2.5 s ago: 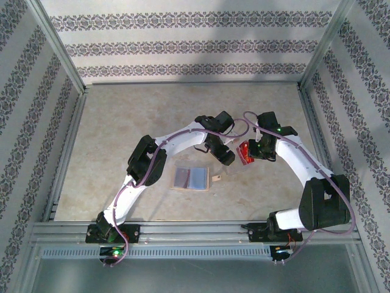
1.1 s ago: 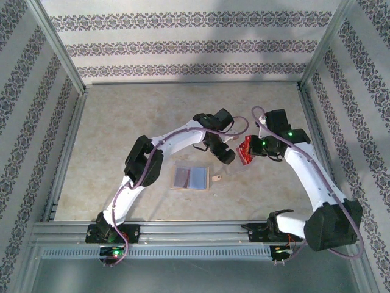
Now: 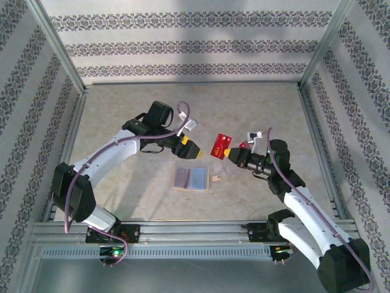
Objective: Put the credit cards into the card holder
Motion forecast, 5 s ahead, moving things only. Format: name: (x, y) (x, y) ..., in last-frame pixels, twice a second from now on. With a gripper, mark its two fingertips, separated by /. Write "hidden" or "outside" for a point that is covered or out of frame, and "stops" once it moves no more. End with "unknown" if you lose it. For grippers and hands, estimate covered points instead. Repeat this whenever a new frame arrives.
red VIP credit card: (221, 146) (211, 148) (206, 148) (207, 146) (207, 146) (206, 149) (205, 158) (203, 167) (199, 174) (196, 181) (194, 182)
robot's left gripper: (195, 147)/(202, 155) (199, 149)/(202, 153) (202, 153)/(202, 153) (203, 150)/(203, 150) (203, 150)/(203, 150) (203, 150)/(203, 150) (190, 144)/(193, 146) (172, 157)/(172, 158) (177, 170)/(177, 170) stops
robot's right gripper: (225, 152)/(225, 152) (212, 156)/(212, 156) (211, 154)/(211, 154) (210, 151)/(212, 151) (210, 150)/(211, 150) (211, 150)/(211, 150) (214, 151)/(214, 151) (207, 168)/(207, 169) (204, 176)/(204, 176) (199, 182)/(199, 182) (197, 185)/(197, 185)

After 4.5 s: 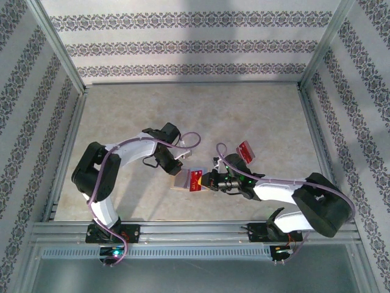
red VIP credit card: (196, 181) (194, 182) (193, 184) (192, 185) (194, 188) stops
robot's right gripper: (199, 182)/(199, 182) (197, 185)/(197, 186) (195, 187)/(196, 187) (195, 187)/(195, 187) (198, 189)/(198, 189) (197, 188)/(198, 188) (197, 190)/(197, 190) stops

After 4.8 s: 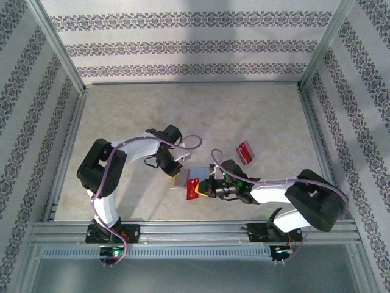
red VIP credit card: (193, 189) (191, 190) (190, 186) (189, 181) (189, 179) (186, 178) (185, 178) (185, 178) (183, 177) stops
robot's right gripper: (196, 190)/(196, 190) (194, 191)/(194, 192) (194, 189)/(195, 189) (193, 182)/(193, 182) (193, 180)/(193, 180) (189, 180)/(190, 180) (187, 179)/(188, 180) (188, 180)/(190, 181) (186, 180)/(187, 180) stops

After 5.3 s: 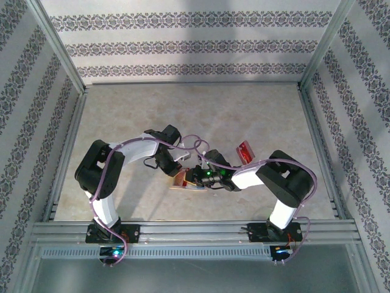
robot's left gripper: (175, 175)/(175, 175) (175, 175)/(175, 175) (174, 173)/(174, 173) (169, 173)/(169, 173) (169, 172)/(169, 172) (172, 172)/(172, 172) (172, 173)/(172, 173) (181, 169)/(182, 171) (185, 174)/(188, 177) (186, 178)/(188, 180) (185, 179)/(186, 179)
robot's right gripper: (184, 179)/(187, 180) (188, 181)/(188, 181) (186, 180)/(186, 180) (185, 180)/(185, 180) (183, 179)/(184, 180) (182, 179)/(183, 180) (185, 176)/(188, 177) (197, 179)/(199, 179) (201, 181)/(201, 181) (200, 180)/(202, 181) (197, 181)/(200, 182)

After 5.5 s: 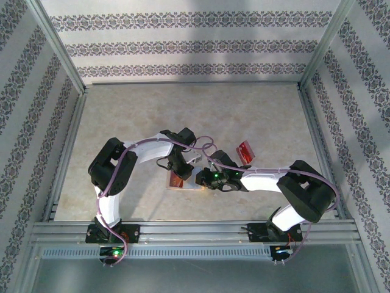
robot's left gripper: (185, 178)/(186, 179) (185, 178)/(186, 179) (184, 178)/(185, 179) (182, 175)/(184, 177) (169, 154)/(173, 156) (164, 152)/(168, 154) (165, 153)/(168, 155) (166, 154)/(169, 156) (174, 137)/(182, 144) (204, 136)/(215, 148) (215, 147)/(225, 157)
robot's right gripper: (196, 181)/(199, 183) (193, 181)/(197, 183) (192, 180)/(195, 182) (188, 178)/(191, 180) (183, 175)/(186, 176) (173, 175)/(178, 176) (166, 177)/(172, 179) (170, 171)/(178, 172) (202, 162)/(218, 162) (238, 149)/(256, 152) (245, 151)/(263, 155)

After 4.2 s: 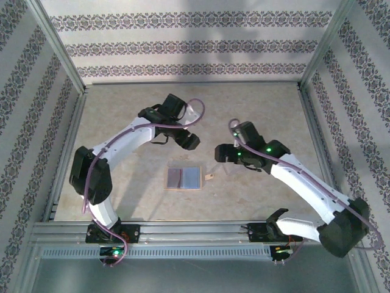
robot's left gripper: (186, 134)/(196, 144) (212, 143)/(222, 154) (217, 149)/(227, 159) (219, 153)/(228, 162) stops
robot's right gripper: (218, 154)/(236, 155) (245, 149)/(263, 153) (245, 152)/(262, 155) (245, 151)/(262, 154) (245, 153)/(261, 156) (248, 154)/(263, 157) (248, 154)/(263, 157) stops

